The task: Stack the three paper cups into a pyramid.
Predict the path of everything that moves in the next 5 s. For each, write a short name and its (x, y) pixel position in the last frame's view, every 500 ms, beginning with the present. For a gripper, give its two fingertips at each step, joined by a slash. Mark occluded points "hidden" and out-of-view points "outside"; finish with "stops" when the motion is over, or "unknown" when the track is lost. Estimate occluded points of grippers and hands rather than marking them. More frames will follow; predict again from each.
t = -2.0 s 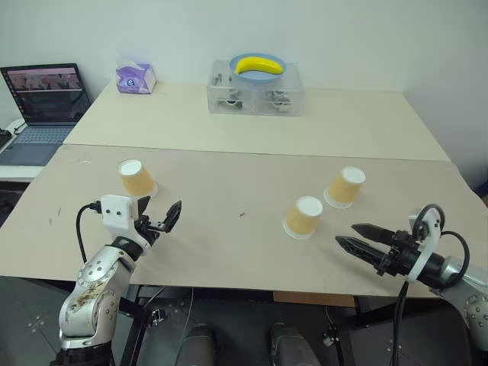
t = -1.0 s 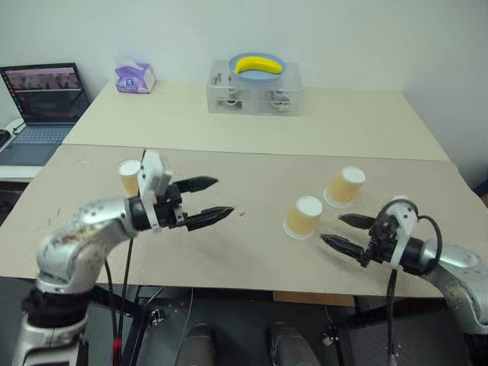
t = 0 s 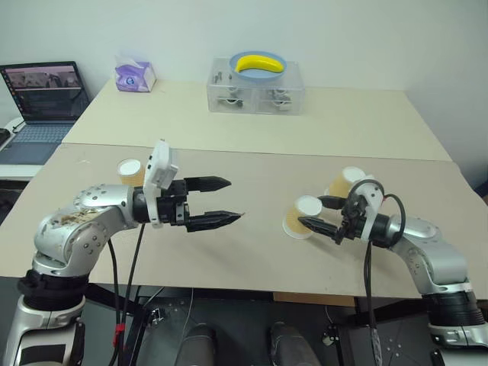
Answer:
yellow paper cup: (303, 218) (303, 213) (281, 197) (236, 202) (226, 203) (230, 202) stops
left gripper: (232, 183)/(242, 215) (230, 188)/(240, 220) (222, 197)/(232, 229) (208, 202)/(220, 235) (188, 207)/(203, 236) (195, 204)/(209, 233) (202, 202)/(214, 230) (207, 201)/(217, 230) stops
right gripper: (315, 199)/(298, 219) (313, 197)/(297, 211) (292, 180)/(276, 196) (243, 183)/(231, 202) (233, 183)/(222, 202) (257, 183)/(247, 201) (281, 182)/(271, 200) (323, 176)/(305, 190) (359, 177)/(336, 185) (367, 174)/(342, 181) (359, 173)/(337, 179)

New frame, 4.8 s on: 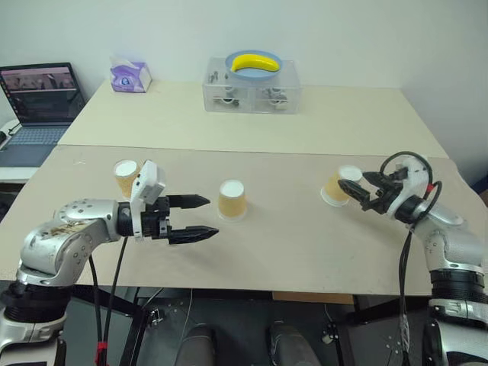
yellow paper cup: (341, 186) (340, 182) (312, 191) (284, 198) (269, 200) (264, 202) (262, 203) (262, 203) (265, 203) stops
left gripper: (210, 201)/(219, 230) (207, 198)/(218, 227) (207, 199)/(217, 228) (206, 199)/(216, 229) (204, 200)/(215, 229) (204, 200)/(216, 229) (202, 199)/(215, 227) (194, 196)/(210, 221) (175, 187)/(199, 204) (120, 160)/(151, 163) (102, 153)/(135, 150)
right gripper: (362, 174)/(338, 181) (355, 171)/(335, 176) (326, 176)/(310, 186) (298, 180)/(285, 194) (279, 181)/(267, 196) (274, 182)/(263, 199) (275, 178)/(264, 197) (295, 162)/(285, 182) (310, 153)/(300, 174) (299, 160)/(290, 180) (295, 162)/(285, 182)

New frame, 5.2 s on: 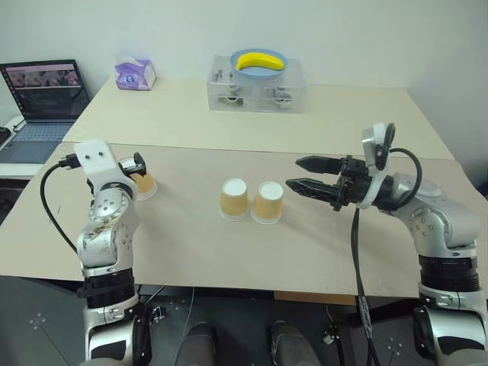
yellow paper cup: (138, 179) (138, 179) (138, 179) (138, 178) (149, 114) (238, 141) (257, 172) (256, 166) (255, 165) (255, 174) (256, 174)
left gripper: (105, 156)/(137, 153) (112, 161)/(144, 159) (119, 164)/(150, 162) (121, 165)/(144, 163) (130, 100)/(154, 98) (223, 117)/(243, 133) (247, 145)/(261, 165) (247, 140)/(260, 160) (248, 138)/(260, 159) (248, 125)/(262, 147) (215, 83)/(239, 90)
right gripper: (295, 162)/(285, 181) (296, 161)/(286, 181) (298, 160)/(287, 180) (299, 159)/(288, 179) (300, 159)/(289, 179) (307, 192)/(301, 217) (308, 201)/(301, 227) (309, 199)/(301, 225) (309, 198)/(301, 224) (310, 197)/(301, 222) (323, 189)/(311, 210)

